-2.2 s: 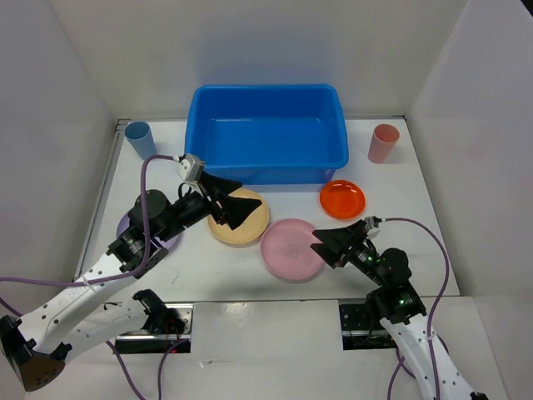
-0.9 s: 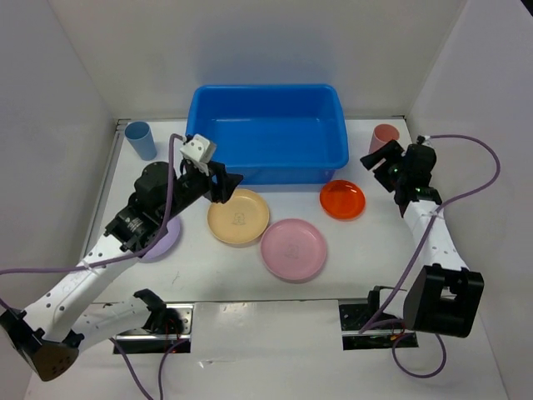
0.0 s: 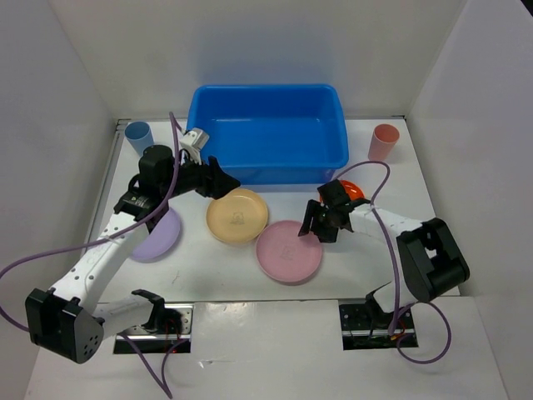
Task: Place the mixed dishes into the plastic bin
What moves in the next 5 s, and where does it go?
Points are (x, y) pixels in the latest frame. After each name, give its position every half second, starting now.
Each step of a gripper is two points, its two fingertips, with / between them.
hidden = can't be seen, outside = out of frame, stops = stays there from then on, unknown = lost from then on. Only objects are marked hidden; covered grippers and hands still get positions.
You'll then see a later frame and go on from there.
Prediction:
pink plate: (289, 252) (273, 249) (265, 209) (268, 141) (277, 128) (280, 139) stops
yellow plate: (237, 216) (221, 212) stops
robot's left gripper: (226, 176)/(239, 182) (222, 177)/(236, 183) (218, 175)/(232, 182) (184, 156)/(204, 166) (184, 164)/(204, 173) (184, 167)/(206, 176) (184, 169)/(206, 178) (184, 177)/(206, 186) (184, 185)/(206, 195) (186, 190)/(207, 201) (188, 192)/(208, 204)
robot's right gripper: (300, 235)/(316, 240) (301, 252)/(301, 252) (299, 234)/(299, 234) (297, 132)/(297, 132) (301, 141)/(301, 141) (300, 141)/(311, 147) (254, 95)/(281, 101) (277, 224)/(300, 230) (244, 221)/(255, 231) (234, 230)/(243, 240) (232, 225)/(236, 232)

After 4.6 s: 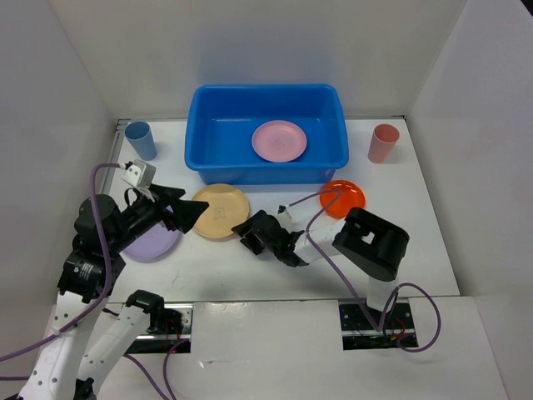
yellow plate: (218, 211) (220, 209) (221, 220) (266, 152) (280, 121) (277, 129) (277, 136) stops
robot's left gripper: (186, 190)/(207, 201) (188, 192)/(208, 204) (187, 193)/(208, 205) (184, 187)/(205, 201) (173, 172)/(196, 188) (170, 170)/(194, 184) (164, 170)/(190, 183) (170, 175)/(196, 177) (145, 161)/(170, 154) (106, 156)/(137, 150) (116, 162)/(147, 158)
robot's right gripper: (233, 229)/(242, 239) (234, 227)/(236, 231) (245, 235)/(245, 235) (273, 195)/(273, 195) (305, 123)/(305, 123) (299, 147)/(299, 147) (293, 141)/(303, 149) (292, 96)/(310, 108) (256, 165)/(273, 169) (194, 238)/(211, 239) (178, 235)/(192, 238)

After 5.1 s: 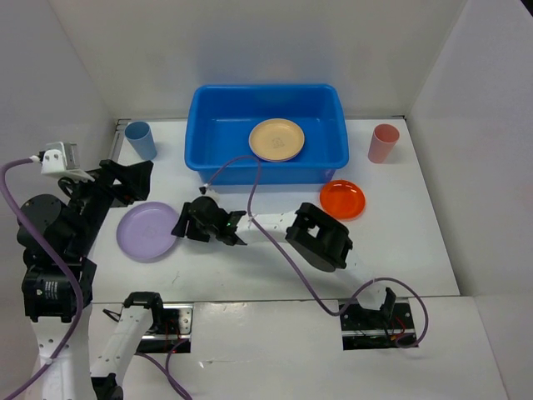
purple plate: (148, 231) (144, 232) (169, 204) (252, 113) (272, 126) (277, 131) (277, 136) stops
blue cup: (141, 140) (141, 140) (141, 140) (141, 140) (141, 140) (141, 140) (141, 140) (141, 140) (141, 140) (140, 142) (175, 72)
robot's left gripper: (120, 163)/(150, 160) (118, 161)/(149, 157) (115, 110)/(148, 105) (118, 63)/(151, 59) (113, 86)/(141, 78) (121, 107)/(146, 99) (129, 125)/(148, 120) (139, 132)/(156, 128) (143, 131)/(158, 129) (149, 136)/(149, 136) (176, 62)/(176, 62)
robot's right gripper: (173, 233)/(187, 236) (174, 236)/(174, 236) (205, 217)/(205, 217) (285, 119)/(285, 119) (295, 140)/(295, 140) (299, 138)/(304, 143) (292, 129)/(310, 144) (292, 75)/(314, 91) (331, 89)/(352, 105) (372, 136)/(388, 156) (375, 172)/(389, 194)

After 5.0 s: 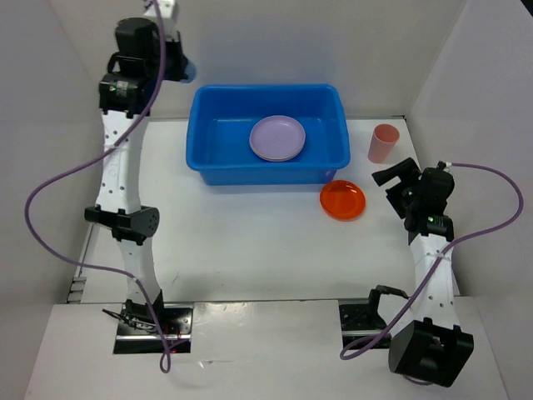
blue cup: (177, 67) (228, 138) (227, 145) stops
small orange plate: (342, 199) (342, 199) (342, 199) (342, 199) (342, 199) (342, 199) (342, 199) (343, 199) (332, 203) (282, 216) (252, 122)
robot's left gripper: (185, 62)/(185, 62) (237, 135)/(237, 135) (237, 142)/(237, 142) (229, 142)/(238, 144) (225, 129)/(241, 133) (220, 82)/(240, 85) (228, 83)/(247, 87) (230, 87)/(249, 91) (230, 89)/(249, 93) (226, 87)/(245, 92) (215, 89)/(237, 95)
robot's right gripper: (375, 174)/(389, 196) (377, 179)/(391, 200) (377, 184)/(391, 206) (380, 187)/(394, 208) (376, 194)/(388, 216) (357, 207)/(365, 221) (357, 212)/(359, 216) (358, 210)/(358, 210) (351, 213)/(351, 213) (305, 222)/(305, 222) (274, 129)/(274, 129)

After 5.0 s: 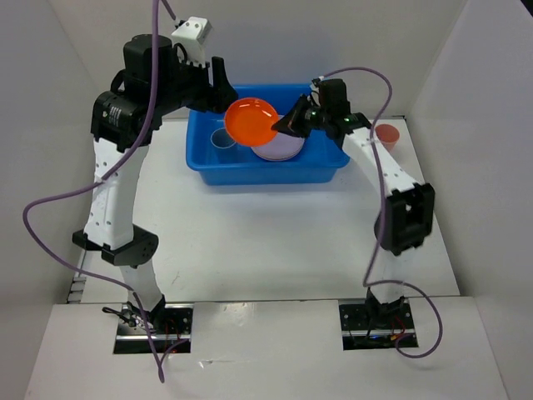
small orange plate: (252, 122) (268, 117) (276, 131) stops
robot's left gripper: (215, 89)/(237, 95) (210, 96)/(233, 103) (212, 98)/(235, 105) (211, 102)/(235, 110) (213, 110)/(236, 119) (217, 114)/(238, 123) (216, 118)/(238, 127) stops
robot's right gripper: (274, 129)/(274, 129) (286, 129)/(286, 129) (292, 135)/(292, 135) (287, 116)/(304, 128) (352, 58)/(370, 72) (386, 106)/(402, 119) (399, 135)/(413, 148) (385, 140)/(397, 154) (386, 133)/(397, 148) (387, 136)/(396, 150) (387, 146)/(389, 149)

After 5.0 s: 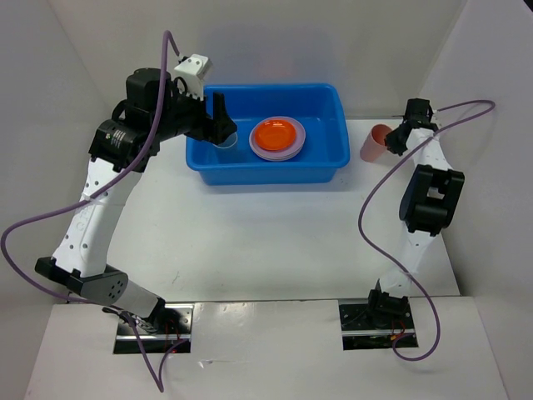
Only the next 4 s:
salmon pink cup: (376, 143) (376, 125) (311, 98) (268, 110) (252, 141) (246, 156) (242, 158) stops
robot's left gripper: (212, 118)/(236, 127) (212, 118)/(236, 127) (208, 119)/(233, 128) (199, 113)/(225, 123) (198, 117)/(224, 126) (195, 116)/(222, 126) (195, 118)/(223, 128) (193, 119)/(220, 131) (189, 135)/(217, 148)
robot's right gripper: (388, 147)/(389, 148) (390, 131)/(390, 131) (336, 53)/(336, 53) (285, 119)/(285, 119) (263, 145)/(263, 145) (260, 161)/(260, 161) (244, 149)/(266, 151) (273, 140)/(307, 146) (316, 205)/(340, 212)

